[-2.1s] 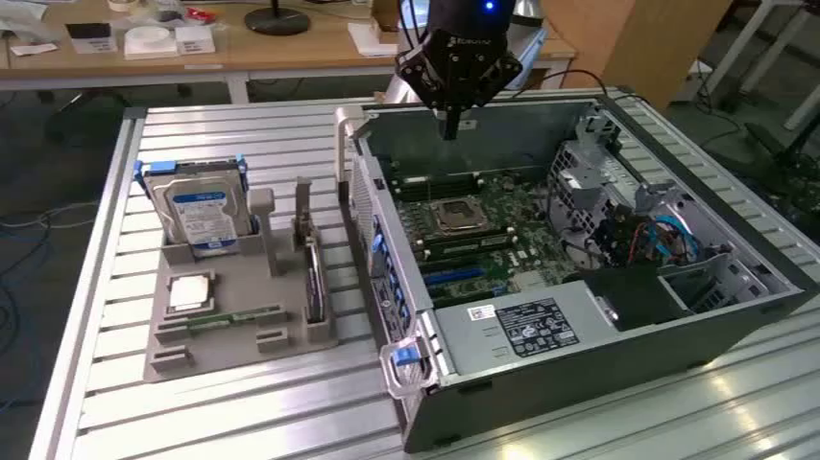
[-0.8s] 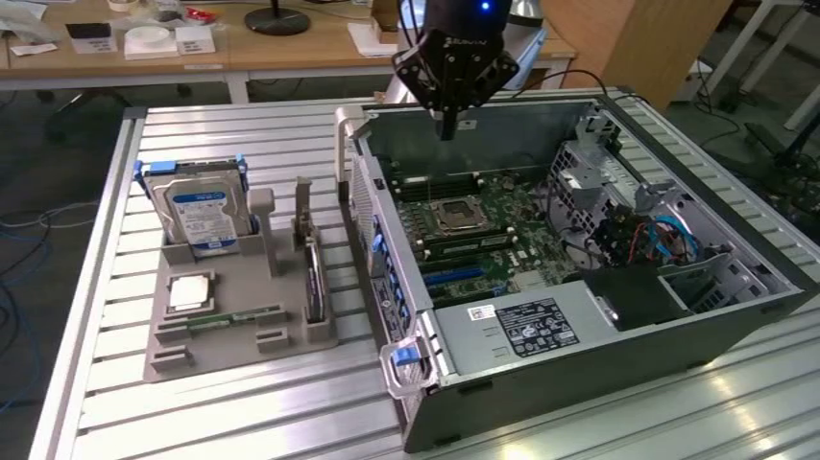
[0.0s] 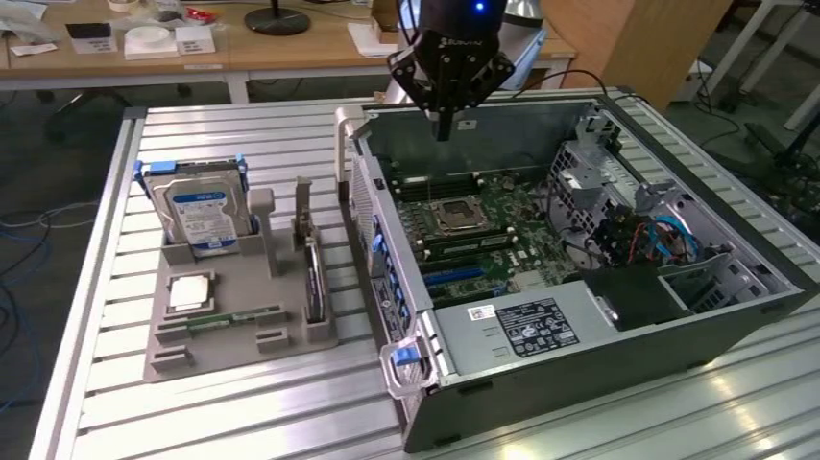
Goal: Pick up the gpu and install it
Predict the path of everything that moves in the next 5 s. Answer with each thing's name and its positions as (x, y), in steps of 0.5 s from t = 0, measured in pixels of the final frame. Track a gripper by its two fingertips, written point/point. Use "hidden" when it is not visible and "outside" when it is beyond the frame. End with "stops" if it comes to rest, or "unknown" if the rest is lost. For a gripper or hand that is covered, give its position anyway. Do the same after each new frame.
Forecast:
gripper: (438, 135)/(438, 135) (436, 135)/(435, 135) (432, 136)/(431, 136) (426, 137)/(426, 137) (421, 137)/(421, 137) (419, 138)/(418, 138) (419, 138)/(418, 138) (419, 138)/(418, 138) (416, 138)/(415, 138) (411, 139)/(410, 139) (407, 139)/(406, 139)

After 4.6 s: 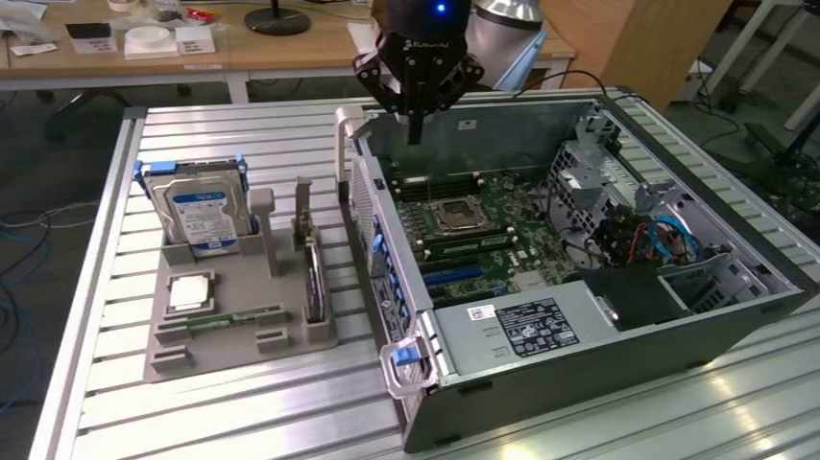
gripper: (410, 139)/(409, 139) (405, 139)/(405, 139) (398, 140)/(397, 140) (392, 141)/(392, 141) (392, 141)/(392, 141) (390, 141)/(389, 141) (386, 142)/(385, 142) (384, 142)/(383, 142) (383, 142)/(383, 142) (376, 143)/(375, 143) (364, 144)/(364, 144)

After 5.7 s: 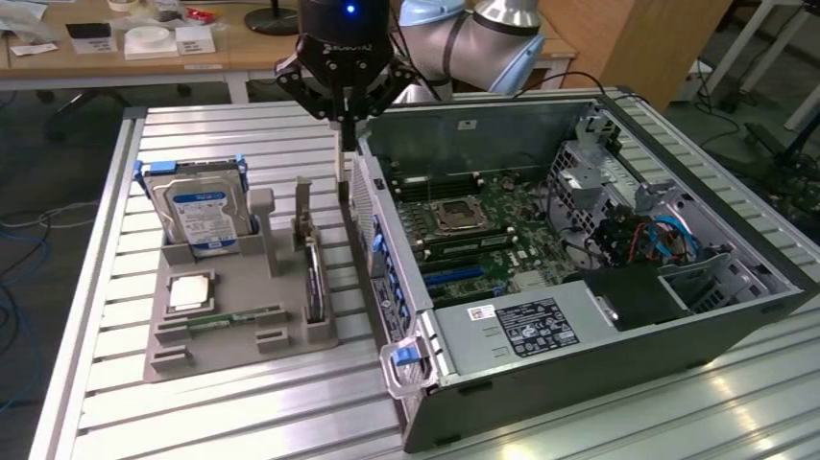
gripper: (347, 146)/(347, 146) (335, 148)/(334, 148) (325, 149)/(325, 149) (319, 149)/(318, 149) stops

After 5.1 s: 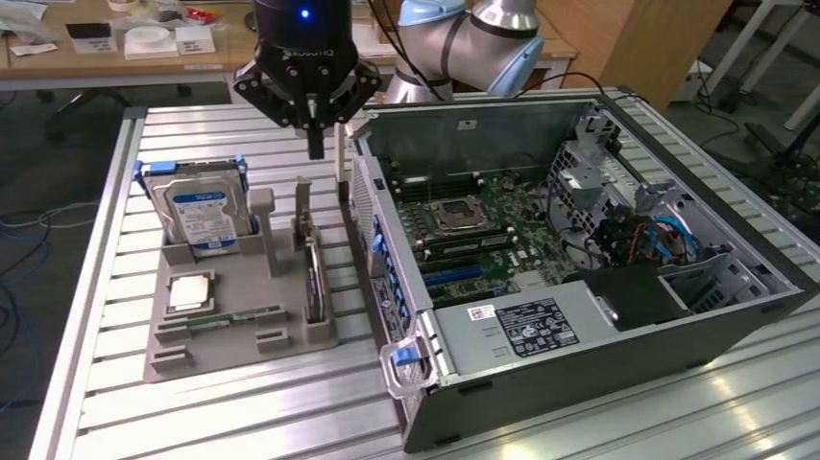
gripper: (316, 154)/(315, 154) (316, 154)/(315, 154) (315, 155)/(315, 155) (314, 156)/(314, 156) (314, 157)/(314, 157) (314, 157)/(313, 157) (313, 158)/(313, 158) (313, 160)/(313, 160) (313, 162)/(312, 162) (311, 166)/(310, 166) (307, 170)/(306, 170)

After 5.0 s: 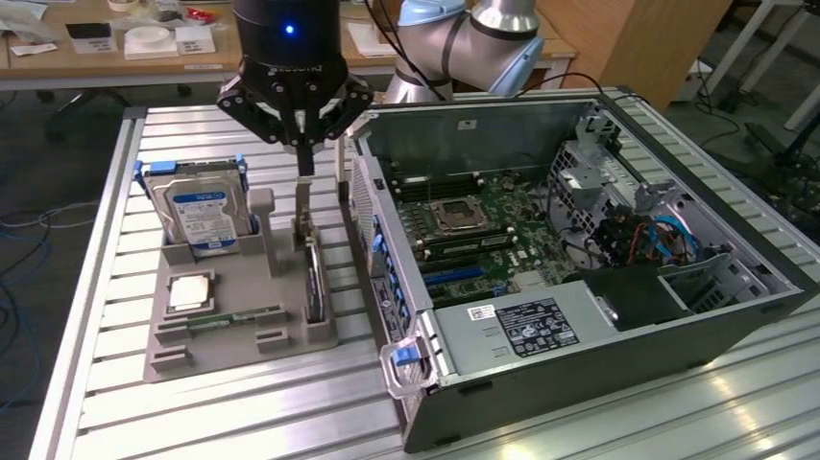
gripper: (307, 170)/(306, 170) (305, 172)/(304, 172) (305, 173)/(304, 173) (305, 175)/(304, 175) (305, 177)/(304, 177) (305, 177)/(305, 177) (305, 182)/(305, 182) (306, 185)/(305, 185) stops

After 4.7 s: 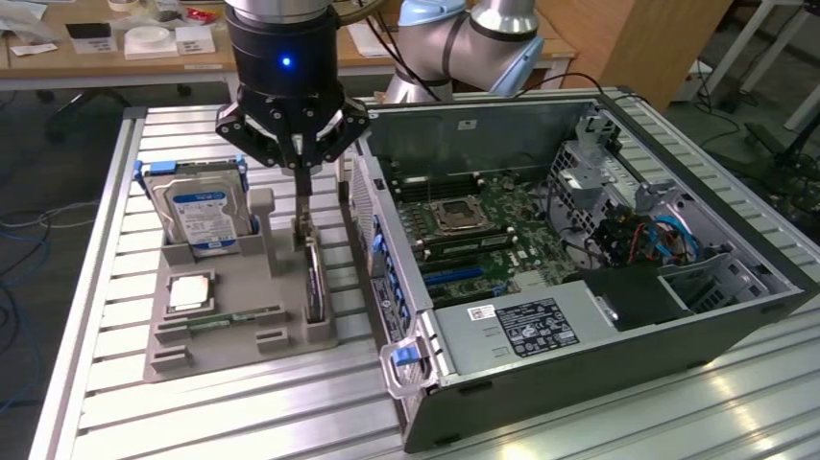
gripper: (304, 191)/(303, 191) (304, 191)/(303, 191) (304, 191)/(303, 191) (310, 190)/(297, 192) (317, 190)/(290, 192) (320, 189)/(287, 192) (320, 192)/(288, 195) stops

